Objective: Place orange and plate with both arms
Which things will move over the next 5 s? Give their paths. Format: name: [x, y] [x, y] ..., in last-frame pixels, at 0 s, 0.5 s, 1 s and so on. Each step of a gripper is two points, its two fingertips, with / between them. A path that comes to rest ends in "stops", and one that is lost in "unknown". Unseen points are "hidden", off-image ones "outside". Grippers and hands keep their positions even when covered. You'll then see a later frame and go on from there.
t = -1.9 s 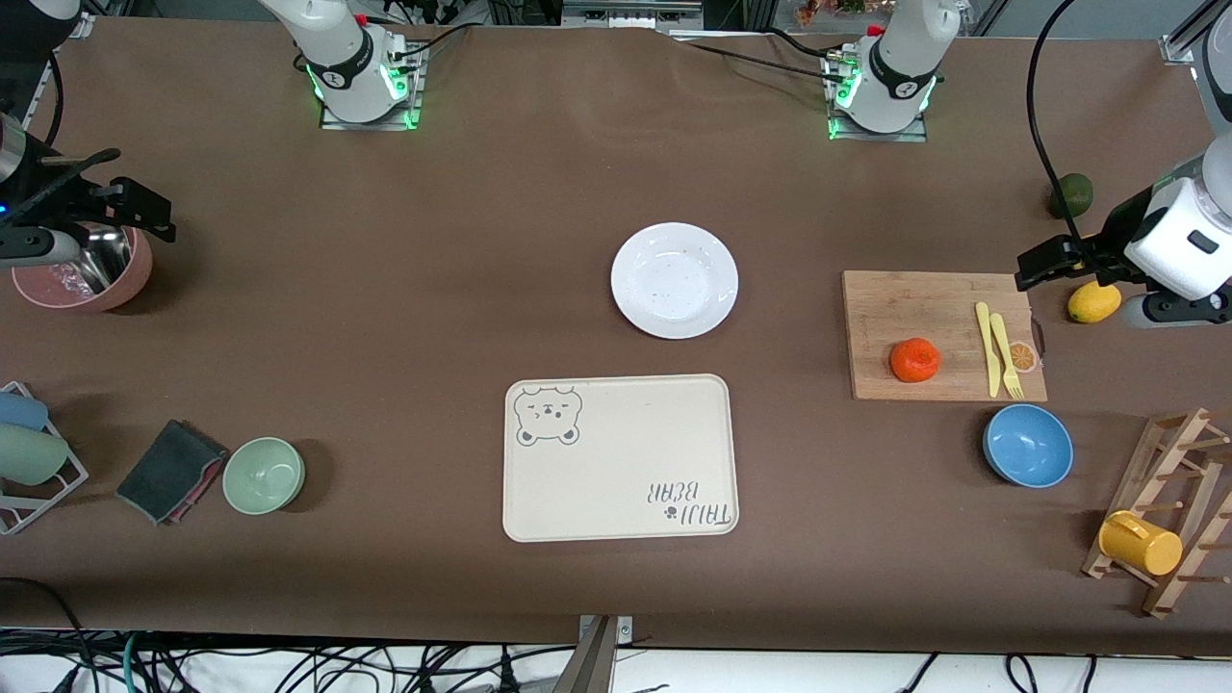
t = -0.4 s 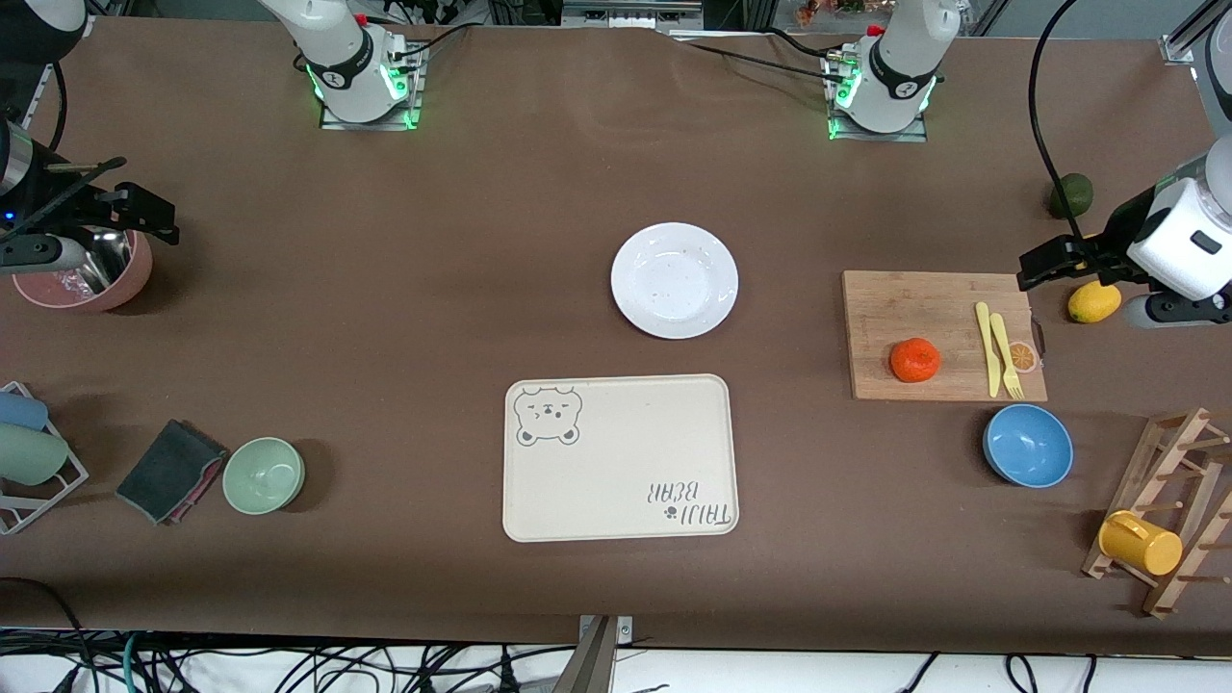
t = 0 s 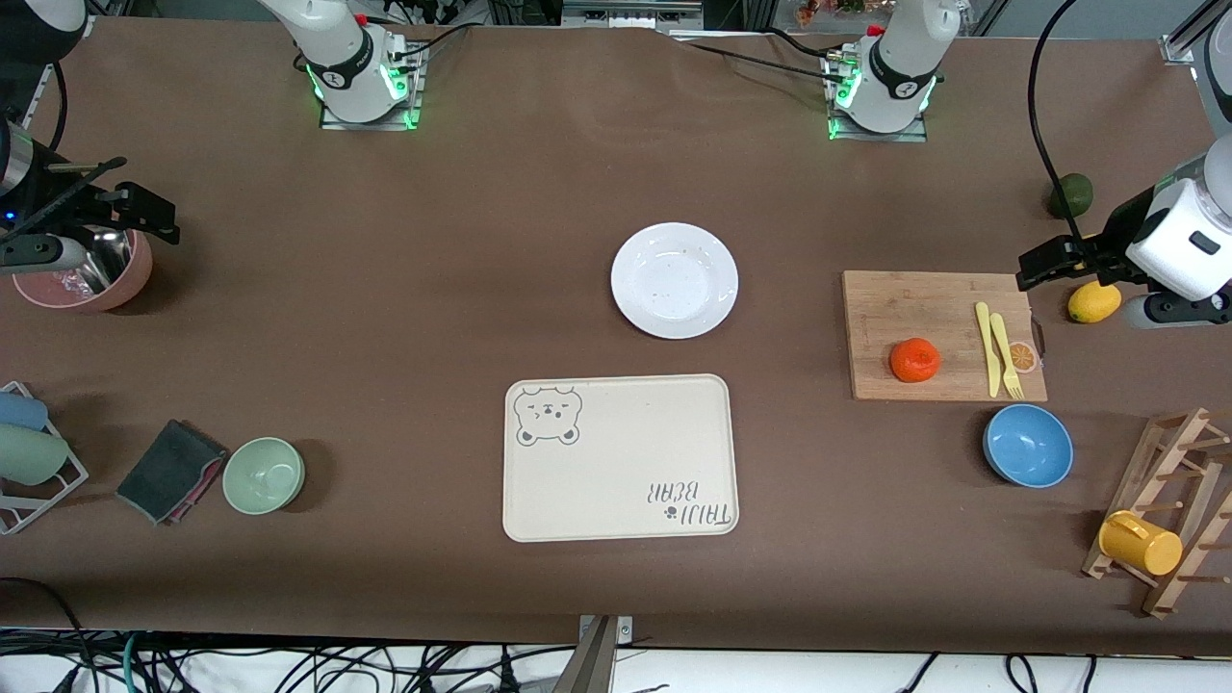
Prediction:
orange: [914, 360] [914, 360] [914, 360] [914, 360] [914, 360] [914, 360] [914, 360] [914, 360] [911, 360] [906, 361] [857, 356]
robot's left gripper: [1021, 282]/[1095, 278] [1021, 282]/[1095, 278] [1021, 280]/[1095, 276] [1005, 292]/[1076, 287] [948, 350]/[1012, 348] [902, 376]/[957, 374] [896, 375]/[949, 374] [895, 366]/[946, 368] [888, 360]/[939, 364] [889, 359]/[928, 362] [848, 359]/[887, 358]
robot's right gripper: [95, 241]/[173, 237] [96, 241]/[173, 237] [96, 241]/[173, 237] [96, 241]/[174, 237] [97, 241]/[174, 236] [98, 241]/[175, 236] [99, 240]/[176, 235] [99, 239]/[176, 234] [101, 239]/[177, 234] [124, 237]/[198, 230] [147, 235]/[218, 227]

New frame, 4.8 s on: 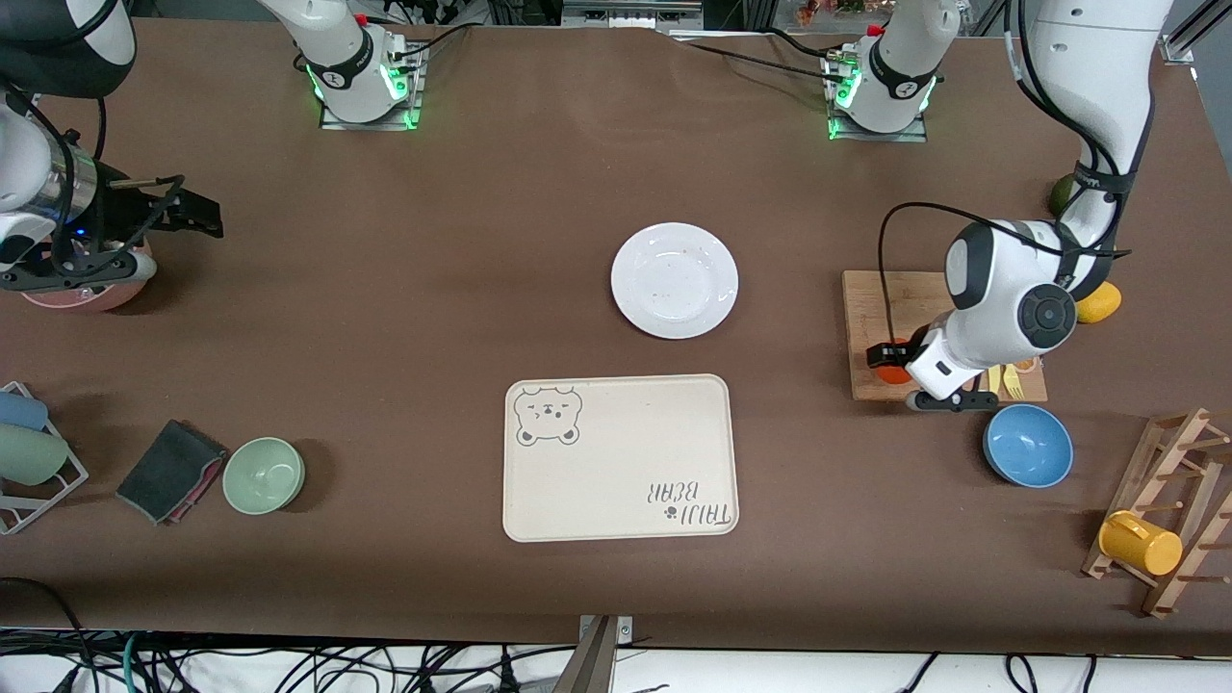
orange: [893, 362] [777, 342] hidden hidden hidden hidden [666, 287] stops
robot's left gripper: [873, 361]/[912, 362] [754, 345]/[794, 336] [689, 339]/[726, 322] [646, 298]/[680, 280] [647, 290]/[680, 273] [645, 293]/[684, 274] [650, 310]/[693, 287] [755, 352]/[806, 331] [880, 369]/[939, 355] [993, 355]/[1056, 348] [1075, 312]/[1144, 301]
robot's right gripper: [143, 238]/[215, 230] [152, 235]/[224, 226] [175, 232]/[246, 220] [185, 229]/[253, 217] [196, 234]/[263, 221] [204, 233]/[270, 220] [315, 258]/[362, 248] [416, 284]/[451, 282] [519, 280]/[548, 277] [580, 292]/[599, 283] [602, 293]/[623, 283]

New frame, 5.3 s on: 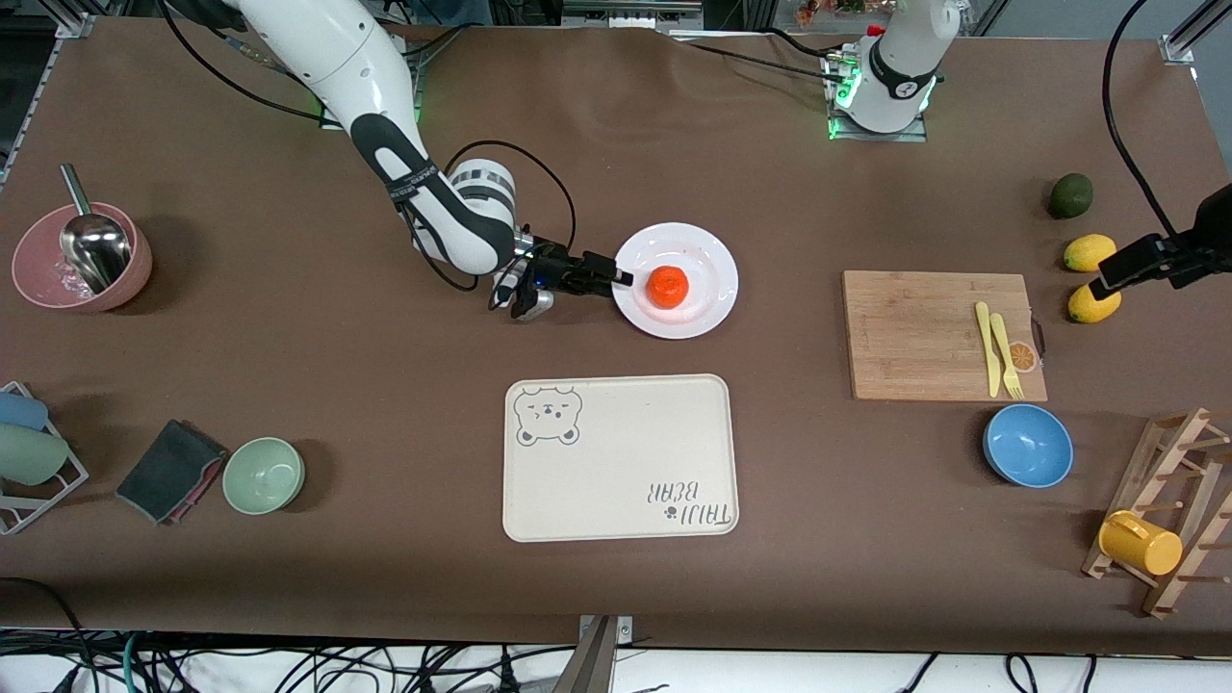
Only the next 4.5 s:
orange: [666, 287] [666, 287] [668, 290] [670, 342] [644, 411] [639, 430] [638, 439] stops
white plate: [674, 279] [674, 279] [676, 284] [679, 334] [654, 403] [648, 423] [648, 432] [647, 441] stops
robot's left gripper: [1094, 291]/[1166, 281] [1074, 271]/[1153, 264] [995, 273]/[1074, 275] [1010, 275]/[1083, 274] [1046, 270]/[1120, 266] [1052, 266]/[1127, 262] [1060, 266]/[1137, 262] stops
robot's right gripper: [612, 290]/[632, 280] [625, 282]/[633, 277] [631, 282]/[632, 281] [633, 328]/[634, 327] [600, 396]/[602, 396] [599, 429]/[600, 429] [581, 435]/[596, 433] [528, 445]/[571, 430] [406, 428]/[460, 409] [173, 357]/[246, 344]

